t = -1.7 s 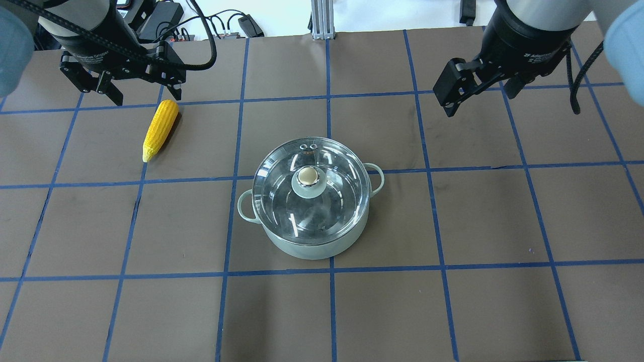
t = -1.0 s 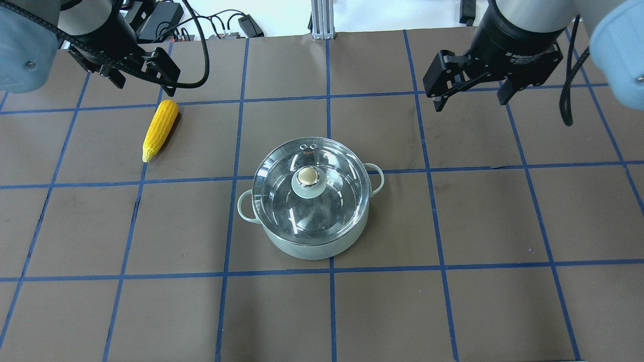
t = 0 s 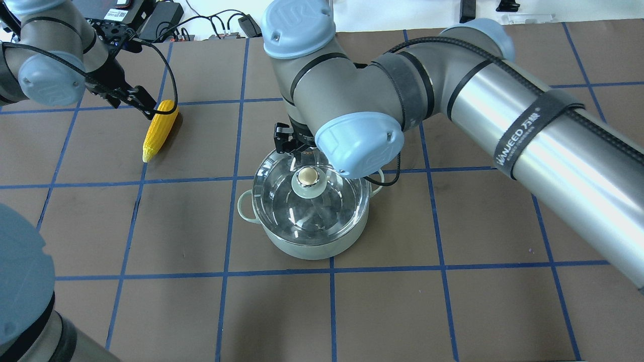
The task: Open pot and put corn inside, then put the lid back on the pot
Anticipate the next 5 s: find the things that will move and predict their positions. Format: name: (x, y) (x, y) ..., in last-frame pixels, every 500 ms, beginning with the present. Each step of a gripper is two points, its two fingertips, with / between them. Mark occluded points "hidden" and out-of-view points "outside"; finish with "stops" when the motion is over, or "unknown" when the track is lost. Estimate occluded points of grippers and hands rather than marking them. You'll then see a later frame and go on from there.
yellow corn cob: (160, 130) (160, 130) (160, 130) (159, 129) (153, 126) (164, 116) (231, 115) (296, 147) (305, 186) (309, 197) (314, 197)
glass pot lid with knob: (311, 190) (311, 190) (311, 190) (311, 189) (320, 182) (384, 159) (479, 136) (497, 137) stops
robot's left gripper: (116, 104)/(149, 115) (135, 118)/(163, 128) (142, 126)/(168, 136) (144, 129)/(169, 139) (145, 131)/(159, 135) (143, 119)/(159, 121) (221, 118)/(235, 118) (290, 147)/(304, 148) (296, 193)/(310, 194) (297, 196)/(312, 198) (279, 181)/(320, 185)
robot's right gripper: (306, 158)/(352, 158) (292, 173)/(336, 174) (293, 177)/(334, 178) (303, 180)/(326, 181) (306, 169)/(330, 170) (383, 134)/(409, 132) (479, 118)/(505, 113) (492, 122)/(516, 117) stops

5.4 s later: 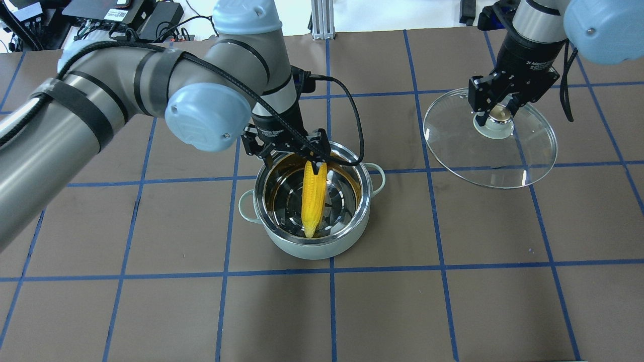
glass pot lid with knob: (490, 138) (413, 152) (346, 170) (313, 186) stops
robot's left gripper: (252, 147)/(295, 153) (175, 116)/(217, 122) (127, 109)/(169, 114) (93, 100)/(141, 102) (83, 103)/(136, 98) (99, 105)/(155, 103) (113, 107)/(170, 107) stops
robot's right gripper: (473, 124)/(498, 120) (406, 136)/(432, 134) (333, 156)/(358, 155) (304, 174)/(327, 175) (299, 178)/(323, 179) (300, 181)/(323, 181) (300, 180)/(323, 180) (300, 179)/(323, 179) (301, 180)/(324, 179) (296, 179)/(333, 177) (334, 141)/(381, 135)

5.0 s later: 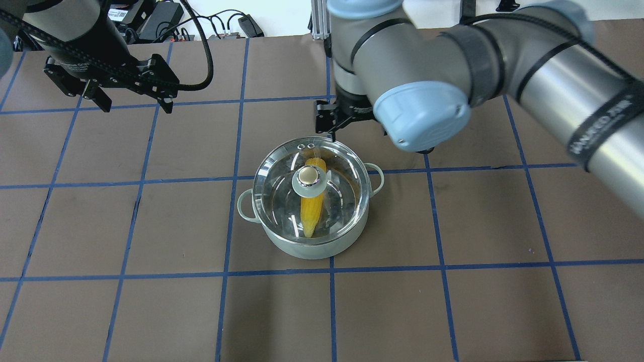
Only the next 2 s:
robot's left gripper: (112, 108)/(168, 109) (112, 108)/(168, 108) (116, 108)/(172, 108) (130, 108)/(184, 107) (129, 108)/(183, 107)
robot's right gripper: (333, 141)/(380, 135) (434, 118)/(491, 104) (456, 112)/(515, 95) stops

